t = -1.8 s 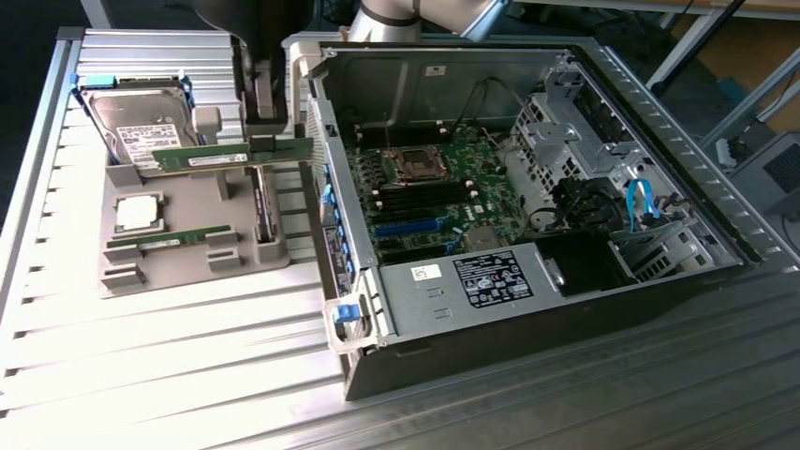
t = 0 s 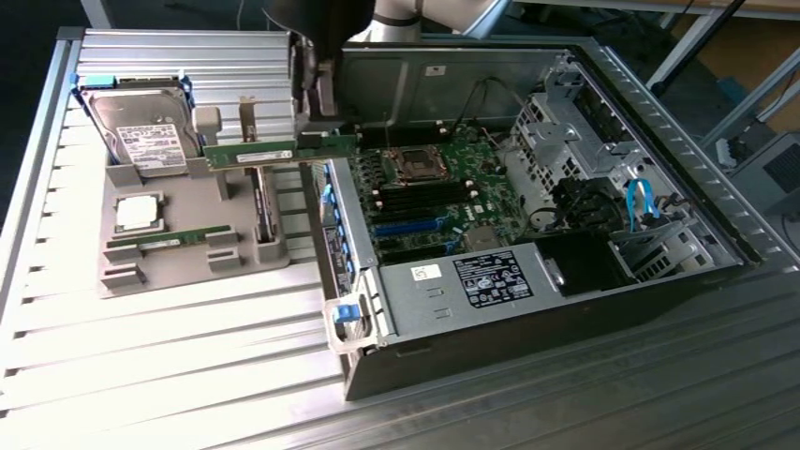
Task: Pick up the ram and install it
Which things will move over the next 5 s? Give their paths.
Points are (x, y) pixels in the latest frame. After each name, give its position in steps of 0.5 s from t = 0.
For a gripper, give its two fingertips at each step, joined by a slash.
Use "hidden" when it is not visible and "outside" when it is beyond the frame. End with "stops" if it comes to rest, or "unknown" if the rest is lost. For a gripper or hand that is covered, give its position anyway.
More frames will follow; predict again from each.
green RAM stick: (281, 151) (294, 151) (308, 150) (326, 148) (341, 147) (354, 146) (368, 145) (381, 144) (395, 143) (408, 141) (421, 140)
black two-finger gripper: (310, 146)/(309, 140) (322, 146)/(321, 139) (336, 145)/(335, 138) (353, 143)/(351, 137) (368, 142)/(365, 136) (382, 141)/(379, 135) (395, 140)/(392, 134) (409, 139)/(405, 133) (421, 138)/(418, 132) (434, 137)/(430, 131) (446, 136)/(442, 130)

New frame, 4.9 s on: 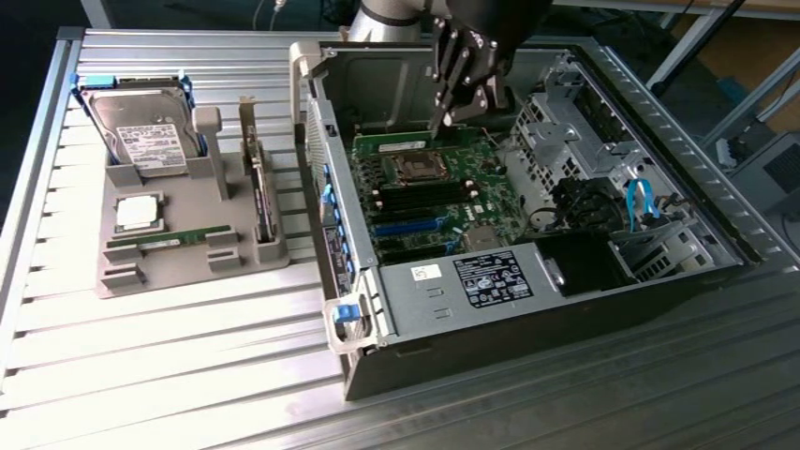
green RAM stick: (419, 140) (429, 140) (442, 139) (454, 138) (465, 136) (465, 135) (465, 133) (465, 131) (464, 129) (463, 126) (461, 123)
black two-finger gripper: (444, 136)/(440, 130) (455, 135)/(450, 129) (467, 135)/(463, 129) (479, 134)/(474, 128) (490, 132)/(485, 126) (490, 131)/(485, 125) (490, 129)/(485, 123) (490, 127)/(485, 121) (489, 125)/(484, 119) (487, 122)/(482, 115) (485, 118)/(480, 112)

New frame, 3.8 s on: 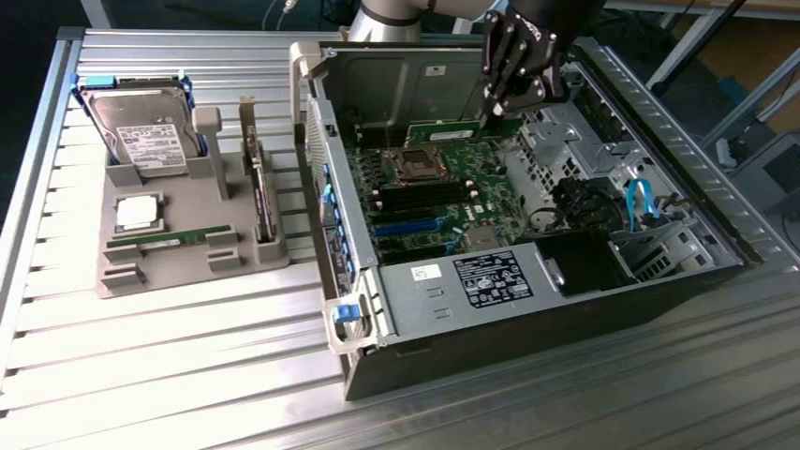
green RAM stick: (465, 130) (463, 127) (462, 124) (460, 121) (459, 118) (458, 115) (457, 112) (456, 113) (455, 115) (454, 118) (452, 122)
black two-finger gripper: (490, 126)/(485, 120) (488, 123)/(483, 117) (486, 120)/(481, 113) (484, 116)/(479, 110) (483, 114)/(477, 107) (481, 111)/(476, 105) (479, 109)/(474, 102) (478, 109)/(473, 103) (478, 111)/(472, 105) (476, 115)/(471, 108) (475, 118)/(470, 112)

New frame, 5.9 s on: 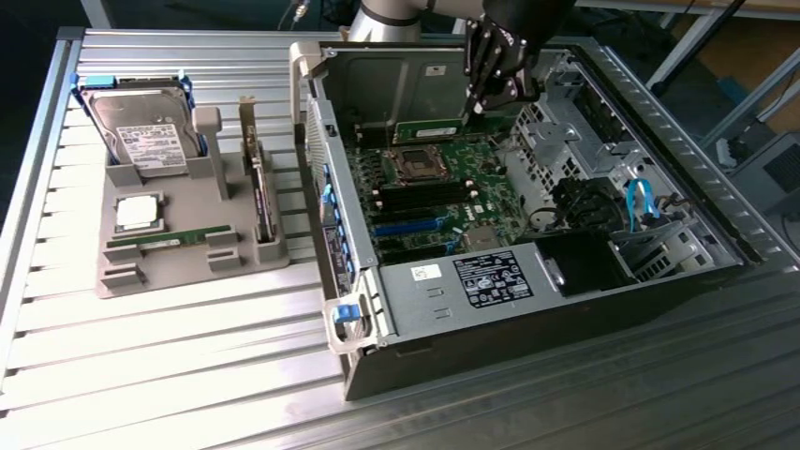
green RAM stick: (450, 127) (450, 127) (450, 128) (449, 130) (447, 136) (445, 142) (443, 149) (441, 155) (440, 158) stops
black two-finger gripper: (472, 124)/(468, 117) (472, 124)/(468, 117) (472, 125)/(467, 118) (471, 126)/(466, 120) (469, 133)/(464, 126) (466, 139)/(462, 133) (464, 145)/(460, 139) (461, 151)/(458, 145) (460, 154)/(456, 148) (459, 158)/(455, 151) (458, 161)/(454, 154)

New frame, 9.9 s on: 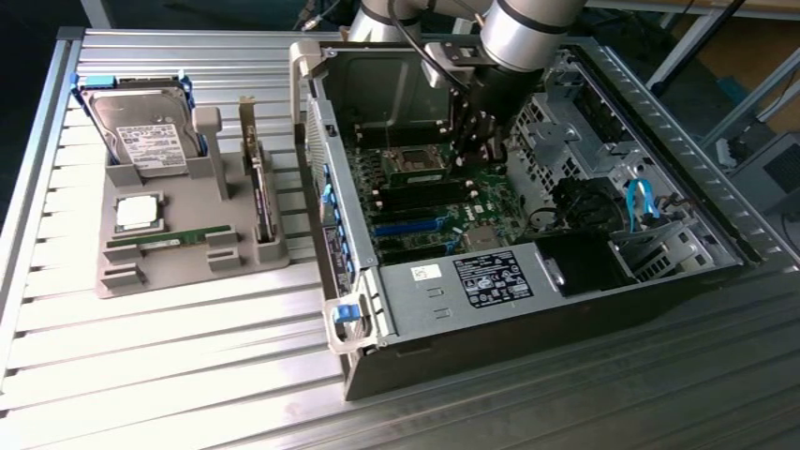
green RAM stick: (438, 175) (437, 176) (436, 178) (436, 180) (435, 182) (434, 183) (433, 185) stops
black two-finger gripper: (456, 172)/(452, 166) (455, 173)/(452, 167) (455, 175)/(451, 169) (454, 177)/(450, 171) (453, 179)/(449, 173) (452, 181)/(449, 175) (452, 183)/(448, 176) stops

